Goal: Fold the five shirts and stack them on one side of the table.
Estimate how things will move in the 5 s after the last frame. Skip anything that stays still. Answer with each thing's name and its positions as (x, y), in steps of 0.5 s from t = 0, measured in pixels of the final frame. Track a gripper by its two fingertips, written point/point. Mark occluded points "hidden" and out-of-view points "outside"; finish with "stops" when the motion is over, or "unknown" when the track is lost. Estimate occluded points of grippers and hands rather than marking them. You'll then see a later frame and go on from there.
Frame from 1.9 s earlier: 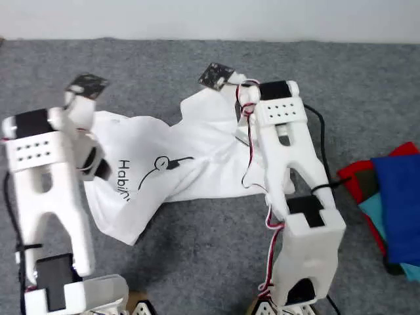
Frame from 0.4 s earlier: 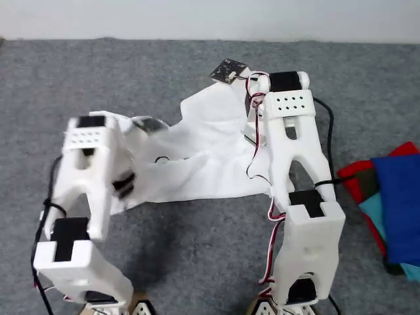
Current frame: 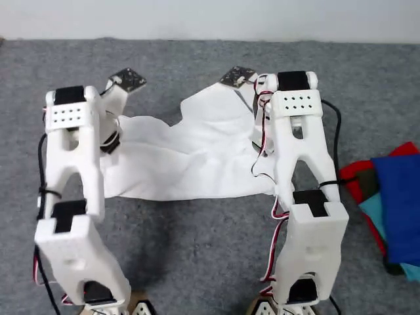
white printed T-shirt: (188, 152) (188, 149) (187, 148) (187, 148) (187, 148) (187, 147) (185, 143) stops
left gripper: (108, 156)/(102, 155) (102, 140)/(96, 140) (100, 134)/(95, 133) (101, 137)/(96, 136) (103, 141)/(98, 140) (103, 141)/(98, 140) (104, 133)/(98, 132) (107, 123)/(98, 123) (110, 131)/(93, 129) (112, 169)/(89, 161) (115, 189)/(94, 179)
right gripper: (268, 159)/(274, 157) (262, 159)/(271, 157) (241, 163)/(256, 160) (236, 156)/(251, 154) (234, 155)/(243, 153) (237, 149)/(243, 148) (240, 134)/(245, 133) (237, 120)/(246, 118) (236, 127)/(253, 125) (238, 163)/(258, 158) (238, 181)/(255, 176)

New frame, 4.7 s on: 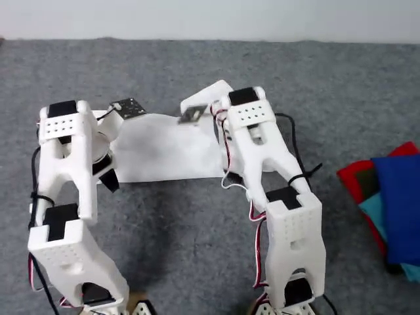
white printed T-shirt: (184, 140) (184, 140) (184, 140) (183, 145) (182, 150) (178, 161) (171, 177) (169, 182) stops
left gripper: (114, 192)/(89, 180) (116, 186)/(98, 179) (115, 179)/(105, 177) (110, 189)/(100, 187) (105, 200)/(96, 198) (102, 220)/(94, 220) (96, 243)/(88, 244) (97, 248)/(79, 249) (99, 249)/(76, 249) (100, 258)/(79, 259) (99, 258)/(81, 259)
right gripper: (240, 184)/(259, 177) (237, 180)/(252, 176) (236, 175)/(245, 173) (242, 188)/(251, 186) (249, 201)/(257, 198) (252, 224)/(260, 221) (250, 240)/(258, 237) (239, 212)/(252, 207) (215, 171)/(230, 164) (198, 152)/(212, 145) (209, 164)/(220, 157)

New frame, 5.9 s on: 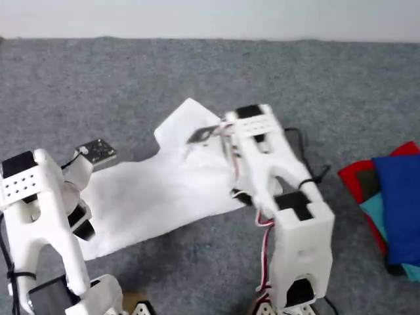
white printed T-shirt: (173, 182) (175, 182) (176, 182) (178, 182) (180, 182) (188, 194) (191, 201) (193, 205) (193, 205) (193, 205) (194, 201)
left gripper: (91, 240)/(78, 242) (95, 249)/(82, 251) (96, 251)/(83, 253) (97, 252)/(84, 254) (98, 255)/(85, 256) (100, 262)/(87, 263) (100, 262)/(87, 263) (99, 261)/(87, 262) stops
right gripper: (249, 206)/(257, 202) (251, 194)/(261, 190) (254, 197)/(262, 193) (257, 198)/(265, 195) (261, 195)/(268, 192) (272, 230)/(279, 227) (281, 239)/(289, 235) (279, 227)/(288, 224) (258, 187)/(272, 182) (230, 195)/(246, 189) (229, 182)/(242, 177)

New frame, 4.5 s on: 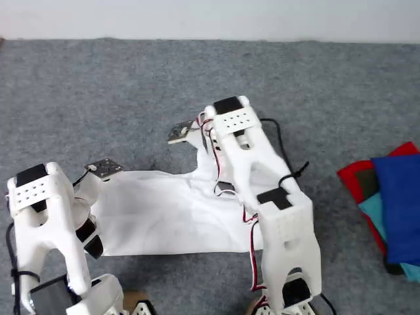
white printed T-shirt: (193, 205) (194, 201) (194, 198) (195, 198) (195, 197) (195, 194) stops
right gripper: (230, 195)/(246, 189) (229, 182)/(242, 177) (230, 171)/(239, 166) (232, 169)/(239, 165) (231, 167)/(238, 164) (229, 159)/(236, 156) (227, 151)/(234, 148) (238, 152)/(247, 148) (258, 160)/(270, 155) (264, 180)/(280, 173) (259, 171)/(277, 164)

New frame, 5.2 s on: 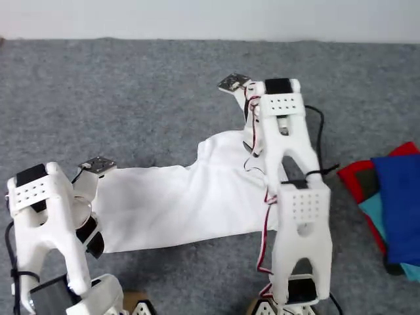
white printed T-shirt: (196, 193) (194, 190) (194, 191) (195, 196) (196, 205) stops
right gripper: (257, 158)/(274, 152) (251, 154)/(266, 148) (256, 157)/(263, 154) (255, 178)/(262, 174) (259, 218)/(267, 214) (263, 225)/(273, 219) (256, 193)/(274, 182) (244, 165)/(265, 157) (235, 158)/(256, 153) (230, 176)/(251, 175) (226, 195)/(245, 196)

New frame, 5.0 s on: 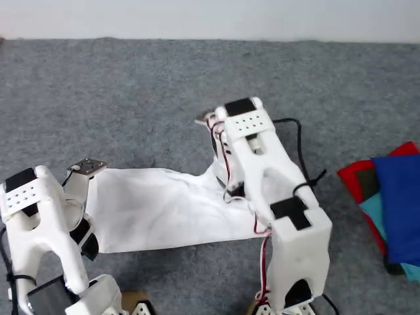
left gripper: (94, 261)/(85, 262) (94, 261)/(85, 262) (105, 241)/(95, 242) (130, 227)/(121, 225) (126, 211)/(118, 208) (123, 207)/(115, 204) stops
right gripper: (226, 195)/(245, 196) (238, 206)/(251, 203) (241, 211)/(252, 207) (242, 195)/(256, 191) (233, 179)/(248, 175) (213, 171)/(226, 170) (201, 191)/(213, 192) (213, 185)/(226, 186) (216, 190)/(227, 188) (213, 205)/(225, 204) (206, 210)/(217, 209)

